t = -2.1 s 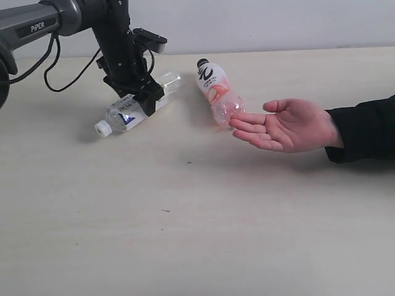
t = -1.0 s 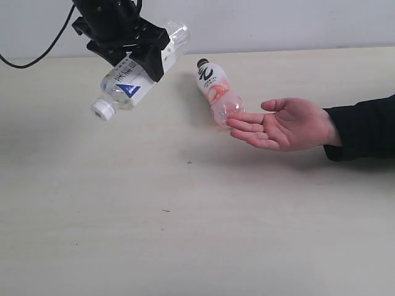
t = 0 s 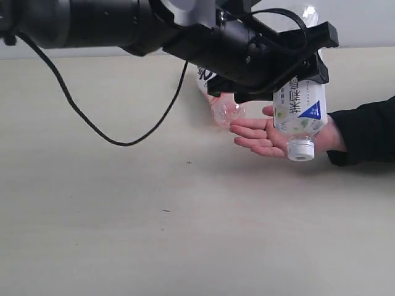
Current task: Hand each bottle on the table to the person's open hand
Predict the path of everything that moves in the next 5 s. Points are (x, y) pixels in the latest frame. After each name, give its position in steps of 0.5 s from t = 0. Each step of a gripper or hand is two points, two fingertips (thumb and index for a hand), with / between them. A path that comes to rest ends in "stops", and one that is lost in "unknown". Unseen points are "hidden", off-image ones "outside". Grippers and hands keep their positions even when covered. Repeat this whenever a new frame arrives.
clear bottle with white cap: (301, 88) (293, 122) (289, 131) (290, 125) (344, 110) hidden hidden hidden hidden hidden hidden
person's hand: (264, 110)/(231, 123) (270, 116)/(235, 134) (269, 120)/(233, 137) (269, 115)/(234, 132) (333, 87)/(300, 97) outside outside outside outside outside (266, 112)/(236, 128)
robot's left gripper: (285, 93)/(332, 77) (281, 130)/(321, 113) (275, 142)/(316, 128) (272, 137)/(331, 121) (226, 102)/(281, 101) (208, 81)/(209, 82) (222, 40)/(222, 40) (221, 42)/(221, 42) (177, 55)/(178, 55) (173, 36)/(174, 36) (154, 44)/(154, 44)

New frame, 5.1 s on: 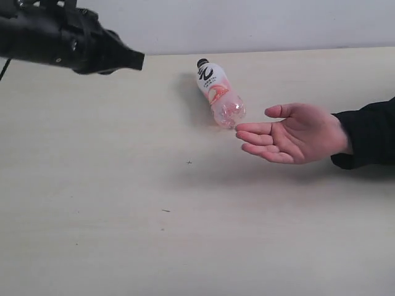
pink bottle with black cap: (220, 94) (220, 94) (220, 94) (220, 94) (220, 94) (220, 94) (220, 94) (220, 94) (221, 94) (223, 88) (240, 51)
person's hand: (266, 112)/(236, 128) (268, 110)/(236, 127) (267, 117)/(236, 134) (266, 117)/(236, 134) (266, 120)/(236, 137) (265, 122)/(235, 139) (265, 123)/(235, 140) (264, 124)/(234, 142) (263, 125)/(233, 143) stops
robot's left gripper: (140, 59)/(141, 59) (68, 101)/(68, 102) (34, 130)/(34, 130) stops
robot's right gripper: outside outside outside outside (187, 23)/(198, 21) (162, 74)/(200, 65) (154, 97)/(191, 86) (161, 97)/(195, 86) (164, 104)/(196, 94) (170, 107)/(192, 100) (164, 64)/(189, 58)

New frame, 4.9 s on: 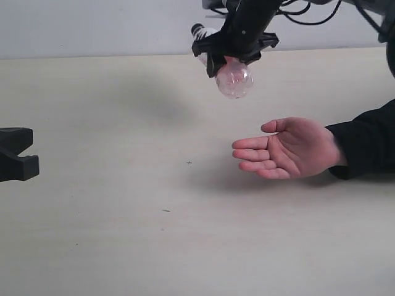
pink bottle with black cap: (224, 62) (304, 6) (310, 105) (308, 125) (307, 140) (309, 139) (310, 139) hidden hidden hidden hidden
person's hand: (262, 128)/(233, 145) (262, 123)/(233, 137) (265, 120)/(238, 133) (266, 125)/(247, 137) (270, 128)/(255, 140) (282, 121)/(260, 133) (290, 117)/(264, 129) outside outside outside outside
robot's left gripper: (33, 131)/(34, 131) (33, 131)/(34, 131) (33, 131)/(34, 131) (33, 131)/(34, 131) (33, 131)/(34, 131) (33, 131)/(34, 131) (33, 131)/(34, 131) (33, 131)/(34, 131) (33, 131)/(34, 131) (33, 131)/(34, 131) (1, 108)/(1, 108)
robot's right gripper: (164, 75)/(188, 70) (218, 0)/outside (244, 118)/(275, 110) (245, 142)/(274, 133) (247, 154)/(279, 144) (241, 155)/(284, 140) (271, 77)/(289, 72) (356, 23)/(357, 23) (392, 14)/(392, 13) stops

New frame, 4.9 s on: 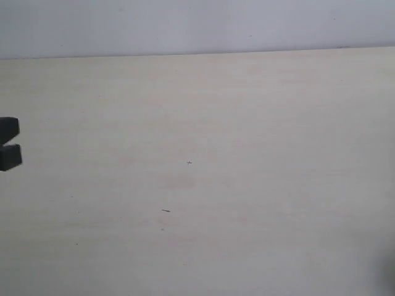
robot's left gripper: (19, 119)/(19, 119) outside outside outside outside outside outside stops
robot's right gripper: (393, 11)/(393, 11) (393, 11)/(393, 11) (393, 11)/(393, 11) (393, 11)/(393, 11) (393, 11)/(393, 11) (393, 12)/(393, 12) (392, 12)/(393, 12) (392, 13)/(392, 13) (392, 13)/(392, 13) outside outside

